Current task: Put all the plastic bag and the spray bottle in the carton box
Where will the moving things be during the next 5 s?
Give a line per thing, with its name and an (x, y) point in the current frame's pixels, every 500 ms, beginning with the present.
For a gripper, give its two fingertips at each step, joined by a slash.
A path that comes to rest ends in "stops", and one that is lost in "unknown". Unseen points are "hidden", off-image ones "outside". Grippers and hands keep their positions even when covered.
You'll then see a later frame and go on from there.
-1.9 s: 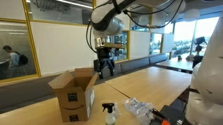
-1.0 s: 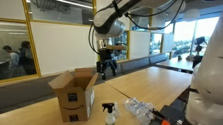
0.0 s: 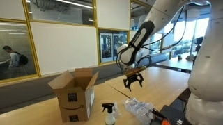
large clear plastic air-pillow bag: (139, 110) (139, 110) (139, 110) (139, 110) (139, 111) (139, 111) (137, 104) (130, 91) (119, 76) (108, 67) (96, 69)
gripper: (141, 86)/(131, 91) (148, 95)/(137, 98) (147, 102)/(137, 103) (145, 109)/(137, 106) (147, 113)/(140, 109) (144, 114)/(140, 112) (139, 105)/(139, 105) (134, 87)/(133, 87) (124, 70)/(123, 69) (112, 64)/(111, 64) (102, 66)/(101, 66)

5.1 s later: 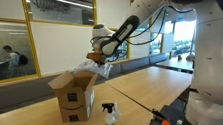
large clear plastic air-pillow bag: (94, 69) (84, 71) (78, 74) (73, 77) (67, 80) (72, 87) (73, 90) stops
gripper: (100, 67)/(99, 66) (91, 69)/(90, 69) (82, 71)/(81, 71) (80, 79)/(77, 78) (86, 81)/(77, 79) (95, 74)/(86, 73) (111, 62)/(102, 62) (121, 67)/(111, 68) (119, 84)/(108, 84) (119, 95)/(108, 96) (118, 105)/(107, 107)

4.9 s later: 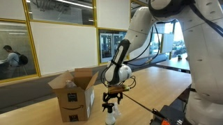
small clear plastic bag: (116, 110) (116, 110) (116, 111) (116, 111) (115, 109) (115, 98) (110, 81) (99, 71) (87, 72) (82, 75) hidden
gripper: (118, 104)/(107, 106) (117, 110)/(108, 112) (117, 110)/(108, 113) (116, 112)/(109, 115) (115, 111)/(113, 112) (116, 99)/(114, 99) (111, 80)/(110, 80) (100, 68)/(99, 68) (87, 69)/(85, 69) (80, 79)/(78, 79) (82, 91)/(78, 91)

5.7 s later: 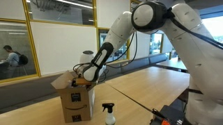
gripper: (86, 89)/(75, 89) (83, 82)/(71, 82) (77, 83)/(63, 84) (68, 96)/(48, 99) (76, 108)/(58, 116) (85, 119)/outside outside outside outside outside outside

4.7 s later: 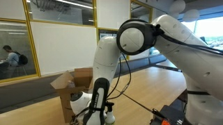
crumpled clear plastic bag: hidden (89, 124) (91, 112) (91, 96) (94, 83) (98, 76) (97, 73) (91, 74) (85, 78) (83, 85) hidden
gripper: outside outside (97, 112)/(95, 113) (95, 94)/(93, 95) (97, 83)/(95, 84) (101, 74)/(100, 75) (99, 72)/(98, 73) (93, 73)/(91, 73) (84, 77)/(83, 77) (84, 89)/(80, 89) (88, 95)/(79, 95)

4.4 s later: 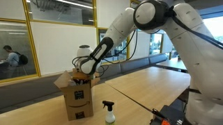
large clear plastic air-pillow bag: (75, 90) (77, 90) (78, 90) (88, 91) (94, 92) (97, 93) stops
crumpled clear plastic bag: (83, 85) hidden hidden hidden hidden hidden (106, 85) stops
open cardboard box: (78, 94) (79, 94) (81, 94) (93, 94) (98, 94) (101, 94) stops
gripper: (82, 86)/(80, 86) (88, 95)/(79, 95) (90, 94)/(80, 94) (103, 94)/(93, 96) (113, 91)/(104, 95) (115, 83)/(106, 86) (113, 71)/(104, 75) (112, 67)/(101, 71) (112, 70)/(99, 74) (111, 79)/(97, 82) (114, 89)/(102, 93)

